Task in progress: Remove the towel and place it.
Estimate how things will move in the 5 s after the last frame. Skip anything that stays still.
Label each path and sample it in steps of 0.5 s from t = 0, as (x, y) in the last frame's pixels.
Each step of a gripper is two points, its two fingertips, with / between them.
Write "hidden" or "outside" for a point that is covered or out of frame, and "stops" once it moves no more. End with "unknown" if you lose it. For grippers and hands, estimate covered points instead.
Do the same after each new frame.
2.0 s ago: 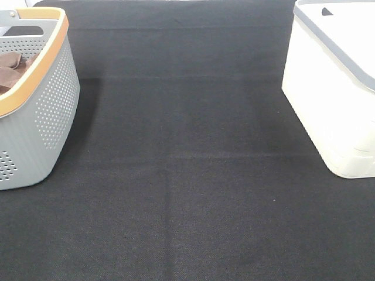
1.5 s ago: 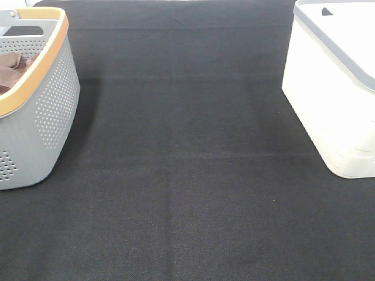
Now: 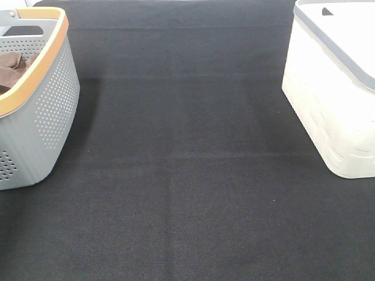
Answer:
brown towel: (6, 80) (6, 80) (6, 80) (6, 80) (6, 80) (6, 80) (7, 70) (9, 51) (28, 24) (86, 17) (128, 26)

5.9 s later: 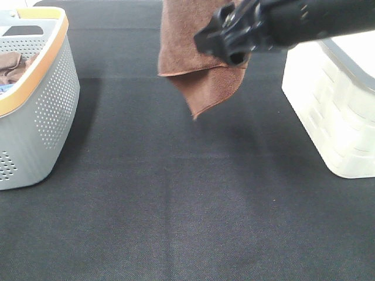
brown towel: (202, 42) (191, 40) (182, 41) (190, 60) (186, 60) (189, 34) (186, 40) (191, 74) (196, 96) (193, 107) (190, 122)
left gripper: outside outside outside outside outside outside outside (118, 60)/(122, 60) (114, 100)/(119, 100) (108, 112)/(116, 113) (101, 127)/(119, 132)
right gripper: (196, 40)/(226, 59) (204, 41)/(219, 52) (219, 42)/(221, 47) (271, 45)/(276, 48) (274, 35)/(279, 37) outside outside (257, 57)/(262, 57) (263, 89)/(268, 90) (261, 102)/(270, 103) (261, 125)/(281, 125)

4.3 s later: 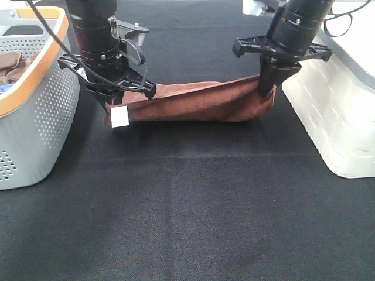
brown towel: (195, 102) (191, 117) (188, 132) (185, 146) stops
left gripper: (110, 107)/(115, 107) (103, 122)/(118, 126) (96, 137)/(120, 145) (89, 152)/(122, 163) outside outside (0, 126)/(8, 118) outside outside outside outside
right gripper: (261, 95)/(266, 95) (261, 117)/(277, 117) (260, 140)/(288, 139) (261, 158)/(301, 157) (282, 106)/(327, 107) (303, 54)/(354, 57) outside outside outside outside outside

